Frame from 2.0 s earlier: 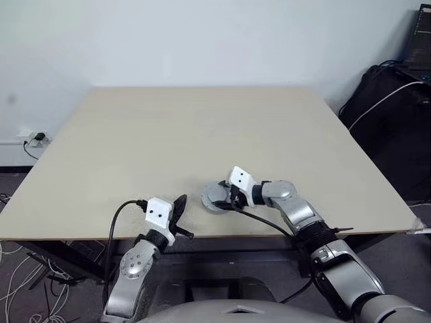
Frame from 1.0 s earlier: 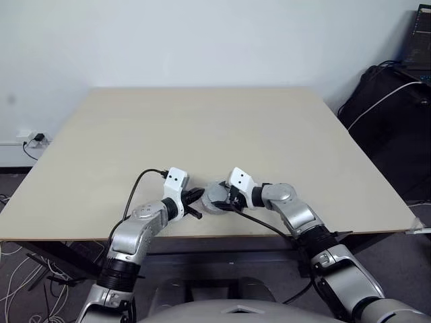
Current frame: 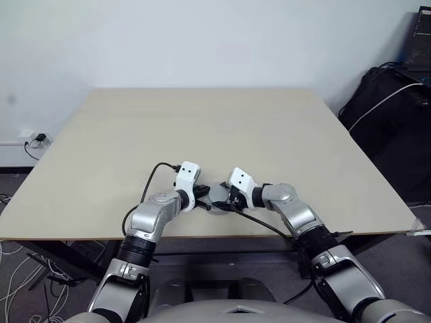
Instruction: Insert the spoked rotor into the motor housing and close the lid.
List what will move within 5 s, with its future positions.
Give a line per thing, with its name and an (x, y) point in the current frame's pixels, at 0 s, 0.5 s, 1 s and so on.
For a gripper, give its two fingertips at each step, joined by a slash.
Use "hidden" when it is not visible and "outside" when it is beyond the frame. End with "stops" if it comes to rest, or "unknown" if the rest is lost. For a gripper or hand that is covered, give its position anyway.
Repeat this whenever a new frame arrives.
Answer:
gray round lid: (218, 196) (225, 198) (228, 198) (228, 198) (228, 198) (226, 197) (225, 196) (226, 195) (223, 195) (221, 195) (226, 194)
gray motor housing: (218, 201) (225, 202) (228, 203) (228, 202) (228, 202) (226, 201) (225, 200) (226, 200) (223, 200) (221, 200) (226, 199)
left gripper: (210, 188)/(207, 193) (216, 193)/(212, 197) (218, 194)/(214, 198) (218, 194)/(214, 198) (218, 194)/(213, 198) (214, 192)/(210, 197) (213, 192)/(209, 197) (213, 194)/(209, 198) (204, 185)/(201, 190) (195, 175)/(192, 181) (159, 178)/(159, 186)
right gripper: (211, 203)/(220, 184) (221, 206)/(231, 185) (230, 202)/(239, 190) (227, 196)/(236, 196) (225, 201)/(230, 201) (224, 204)/(220, 197) (225, 204)/(219, 194) (230, 203)/(226, 194) (229, 203)/(224, 195) (228, 203)/(223, 195) (234, 202)/(230, 193)

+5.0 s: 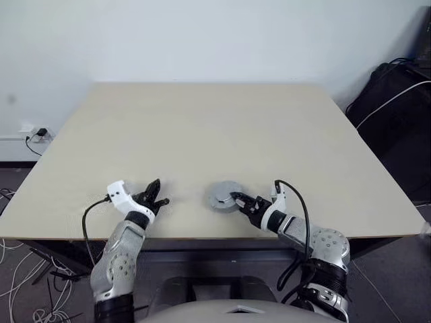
gray round lid: (226, 194) (224, 180) (207, 174) (203, 184) (198, 193) (196, 194) (191, 192) (173, 178) (167, 162) (163, 152) (163, 159)
gray motor housing: (226, 199) (224, 185) (207, 180) (203, 189) (198, 199) (196, 200) (191, 197) (173, 183) (167, 165) (164, 155) (163, 162)
left gripper: (159, 178)/(159, 186) (182, 194)/(181, 201) (188, 188)/(191, 198) (189, 187)/(191, 199) (190, 186)/(191, 201) (193, 188)/(192, 202) (188, 186)/(188, 199) (170, 173)/(171, 185) (164, 156)/(165, 167) (159, 150)/(162, 159) (147, 175)/(163, 178)
right gripper: (234, 202)/(230, 193) (232, 192)/(230, 180) (218, 187)/(214, 175) (213, 196)/(209, 184) (208, 205)/(204, 193) (207, 206)/(202, 193) (208, 203)/(207, 190) (210, 188)/(229, 180) (213, 191)/(234, 178) (218, 193)/(241, 177) (230, 190)/(254, 179)

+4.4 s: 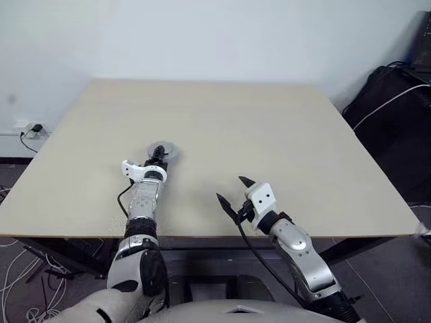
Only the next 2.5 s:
gray round lid: (163, 150) (163, 157) (163, 165) stops
gray motor housing: (164, 153) (163, 161) (163, 168) stops
left gripper: (162, 145)/(162, 155) (149, 170)/(163, 174) (137, 195)/(163, 194) (127, 206)/(158, 200) (134, 199)/(163, 196) (136, 196)/(166, 194)
right gripper: (216, 193)/(238, 176) (228, 191)/(251, 178) (239, 188)/(264, 180) (249, 190)/(275, 186) (254, 195)/(281, 194) (257, 198)/(284, 197)

